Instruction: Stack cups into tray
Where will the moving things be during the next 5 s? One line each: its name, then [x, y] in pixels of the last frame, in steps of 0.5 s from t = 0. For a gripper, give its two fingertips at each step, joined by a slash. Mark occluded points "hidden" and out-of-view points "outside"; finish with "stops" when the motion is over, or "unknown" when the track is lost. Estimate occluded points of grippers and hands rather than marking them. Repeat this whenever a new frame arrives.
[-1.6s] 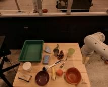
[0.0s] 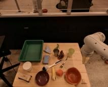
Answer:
robot's right gripper: [83, 63]/[80, 51] [82, 64]/[78, 52] [81, 64]/[76, 52] [79, 64]/[74, 52] [77, 63]/[72, 52] [75, 62]/[70, 52] [74, 62]/[69, 52] [72, 62]/[67, 52] [72, 62]/[66, 53] [72, 61]/[67, 52] [73, 61]/[68, 51]

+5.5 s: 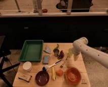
translucent green cup: [71, 52] [71, 52] [71, 52] [71, 52] [71, 52] [71, 52] [71, 52] [70, 52] [69, 52] [68, 51] [67, 51]
robot's right gripper: [75, 60]/[70, 51] [76, 60]/[71, 51] [76, 60]/[71, 51] [76, 60]/[71, 51] [75, 60]/[70, 51] [75, 60]/[70, 51] [75, 60]/[70, 52] [75, 60]/[70, 52] [75, 60]/[70, 52] [74, 60]/[70, 53] [73, 59]/[70, 54]

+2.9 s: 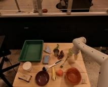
translucent green cup: [71, 52] [70, 52] [69, 52] [68, 51] [67, 51] [66, 51] [65, 50] [64, 50] [63, 50] [62, 50] [61, 49]
robot's right gripper: [75, 60]/[70, 52] [75, 60]/[70, 52] [75, 60]/[70, 52] [75, 60]/[70, 53] [74, 59]/[70, 54] [71, 57]/[70, 56] [70, 56]/[70, 55] [68, 55]/[68, 54] [67, 54]/[66, 53] [64, 53]/[63, 52] [63, 55]/[60, 50]

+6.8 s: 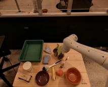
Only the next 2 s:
translucent green cup: [60, 50] [60, 50] [59, 49] [58, 49] [56, 48]
robot's right gripper: [62, 53]/[61, 52] [63, 52]/[62, 52] [61, 52]/[60, 51] [59, 51]/[59, 51] [58, 50]/[57, 50]

